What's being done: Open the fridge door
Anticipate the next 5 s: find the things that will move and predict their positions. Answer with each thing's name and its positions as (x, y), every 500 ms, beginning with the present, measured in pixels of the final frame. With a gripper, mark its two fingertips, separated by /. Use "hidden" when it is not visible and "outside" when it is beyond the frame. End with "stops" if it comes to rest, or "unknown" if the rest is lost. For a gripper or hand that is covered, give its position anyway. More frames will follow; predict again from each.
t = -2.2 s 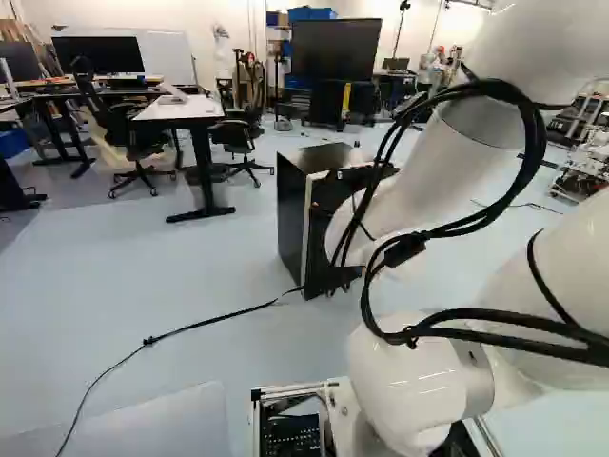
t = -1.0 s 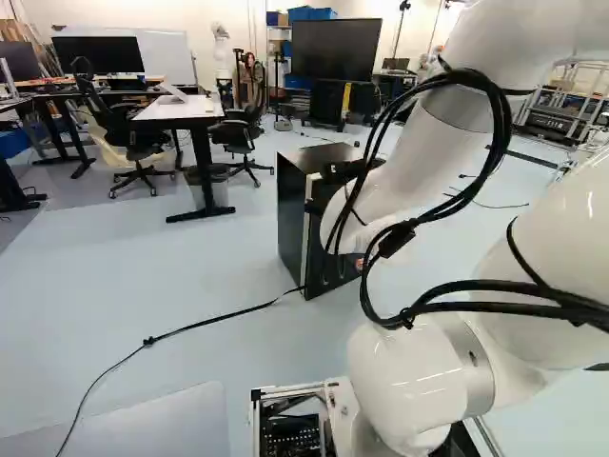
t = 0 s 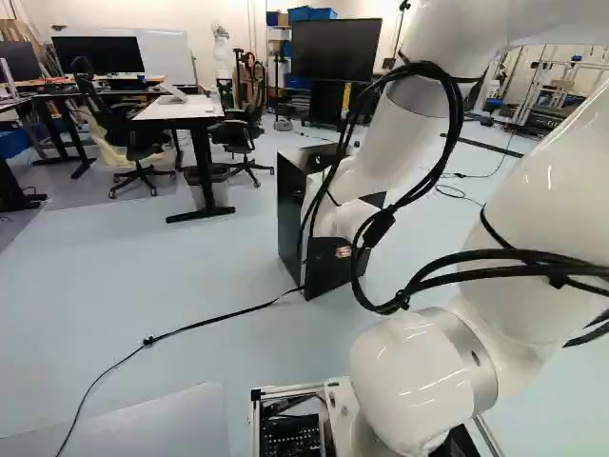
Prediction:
robot gripper: (336, 191)/(368, 197) (333, 190)/(362, 198) (330, 189)/(356, 200) (327, 189)/(350, 202) (324, 188)/(344, 204) (321, 187)/(340, 205) (320, 185)/(337, 203) (319, 183)/(336, 200) (319, 183)/(336, 201) (319, 186)/(336, 203) (319, 189)/(336, 206)

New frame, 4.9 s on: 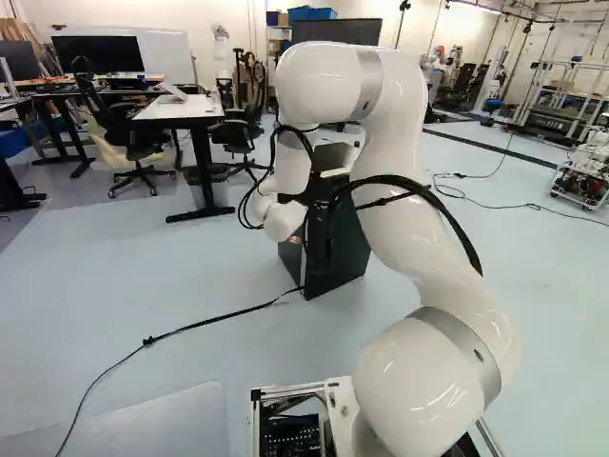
robot gripper: (319, 189)/(336, 206) (320, 190)/(335, 205) (323, 193)/(332, 203) (329, 197)/(332, 201) (334, 198)/(338, 203) (336, 198)/(343, 207) (327, 194)/(342, 210) (320, 190)/(337, 207) (321, 190)/(336, 205) (329, 195)/(336, 203) (331, 196)/(336, 203)

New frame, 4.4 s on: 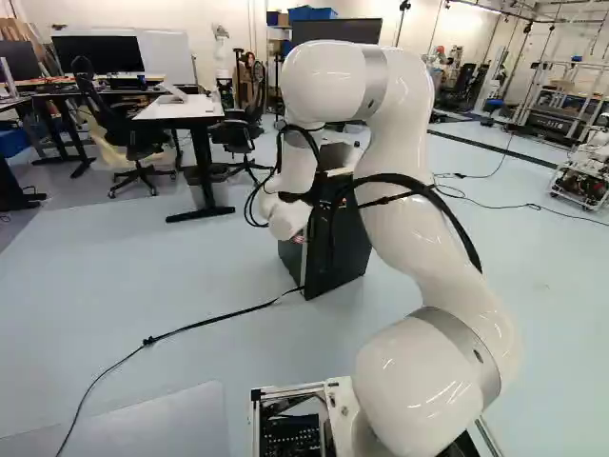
black mini fridge door: (344, 229) (344, 229) (344, 229) (344, 231) (347, 234) (349, 237) (356, 245) (359, 248) (360, 248) (362, 249) (368, 251)
black cord with strap: (164, 336) (164, 336) (164, 336) (164, 336) (165, 336) (165, 336) (171, 334) (174, 333) (174, 333) (175, 333) (183, 337)
robot gripper: (329, 195)/(336, 203) (330, 196)/(336, 203) (331, 197)/(336, 203) (336, 198)/(339, 203) (345, 200)/(348, 205) (354, 201)/(357, 206) (369, 209)/(371, 216) (382, 218)/(383, 225) (392, 224)/(393, 230) (402, 227)/(402, 233) (414, 229)/(415, 236)

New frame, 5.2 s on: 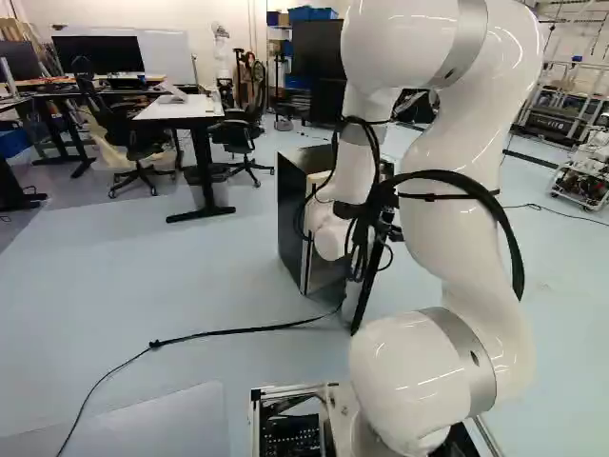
black mini fridge door: (371, 252) (381, 253) (391, 253) (398, 252) (404, 250) (410, 248) (413, 246) stops
black cord with strap: (187, 338) (196, 343) (206, 348) (215, 354) (225, 360) (236, 366) (245, 367) (252, 367) stops
robot gripper: (420, 230)/(420, 237) (431, 226)/(431, 233) (443, 222)/(443, 228) (451, 218)/(451, 225) (458, 214)/(458, 221) (464, 210)/(464, 217) (466, 206)/(466, 212) (466, 202)/(466, 209) (464, 204)/(464, 210) (462, 207)/(462, 214) (458, 211)/(458, 218)

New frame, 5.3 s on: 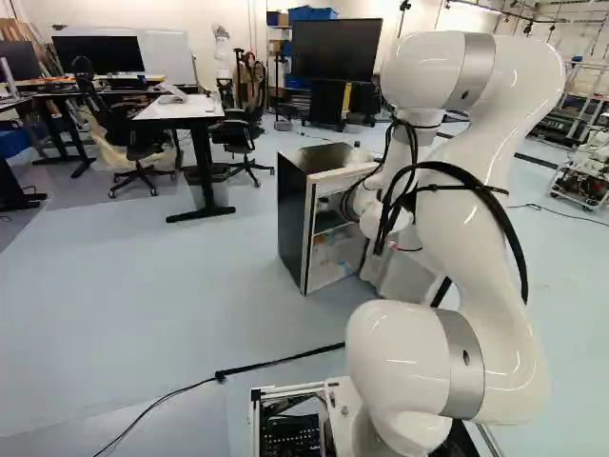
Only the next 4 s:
robot gripper: (455, 213)/(455, 220) (447, 212)/(448, 219) (444, 211)/(446, 218) (436, 207)/(440, 213) (423, 204)/(428, 210) (408, 203)/(415, 208) (393, 201)/(402, 206) (380, 205)/(392, 208) (373, 209)/(386, 210)

